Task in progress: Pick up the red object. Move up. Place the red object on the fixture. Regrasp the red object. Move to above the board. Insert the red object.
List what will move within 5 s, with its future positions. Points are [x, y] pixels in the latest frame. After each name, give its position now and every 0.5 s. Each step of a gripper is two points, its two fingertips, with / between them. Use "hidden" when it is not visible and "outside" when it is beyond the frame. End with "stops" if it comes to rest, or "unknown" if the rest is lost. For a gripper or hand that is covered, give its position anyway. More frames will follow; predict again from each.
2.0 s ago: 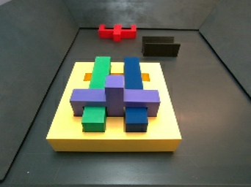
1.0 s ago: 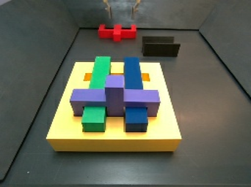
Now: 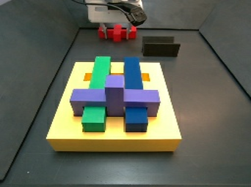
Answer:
red three-pronged block: [117, 33] [117, 33] [117, 33] [117, 31] [117, 26] [117, 20] [128, 14] [138, 15] [147, 17] [156, 19] [163, 27]
robot gripper: [106, 39]/[127, 39] [111, 39]/[122, 39] [111, 39]/[121, 40] [111, 37]/[121, 37] [111, 32]/[121, 32] [111, 26]/[121, 26] [122, 19]/[133, 19] [132, 18]/[144, 18] [141, 18]/[154, 19] [151, 19]/[164, 19] [158, 27]/[171, 27]

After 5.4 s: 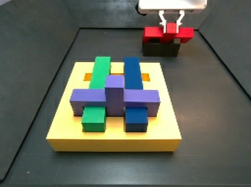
red three-pronged block: [168, 34] [166, 37] [164, 39] stops
robot gripper: [165, 33]/[177, 33] [162, 35]/[174, 35] [157, 36]/[176, 36] [155, 33]/[182, 33] [158, 26]/[186, 26] [161, 20]/[188, 20] [161, 19]/[188, 19] [159, 20]/[187, 20] [157, 24]/[185, 24] [155, 32]/[182, 31] [153, 38]/[180, 37]

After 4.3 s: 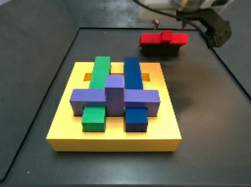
red three-pronged block: [164, 40] [164, 40] [164, 40] [164, 40] [164, 40] [164, 40] [164, 40] [163, 36] [163, 29] hidden hidden
robot gripper: [156, 30]/[183, 29] [154, 36]/[181, 35] [152, 40]/[178, 39] [153, 40]/[178, 40] [154, 39]/[179, 39] [156, 38]/[177, 38] [159, 38]/[174, 38] [161, 35]/[173, 35] [161, 27]/[173, 27] outside outside

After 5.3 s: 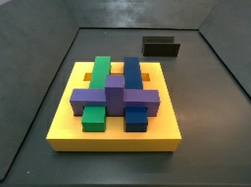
red three-pronged block: hidden hidden hidden [122, 8] [120, 24] [118, 40] [115, 47] [116, 49] [116, 52] [116, 57] [116, 59]
robot gripper: outside outside outside outside outside [107, 34]/[127, 34] [105, 35]/[125, 35] [106, 36]/[125, 37] [106, 40]/[125, 40] [106, 45]/[125, 45] [106, 48]/[125, 48]

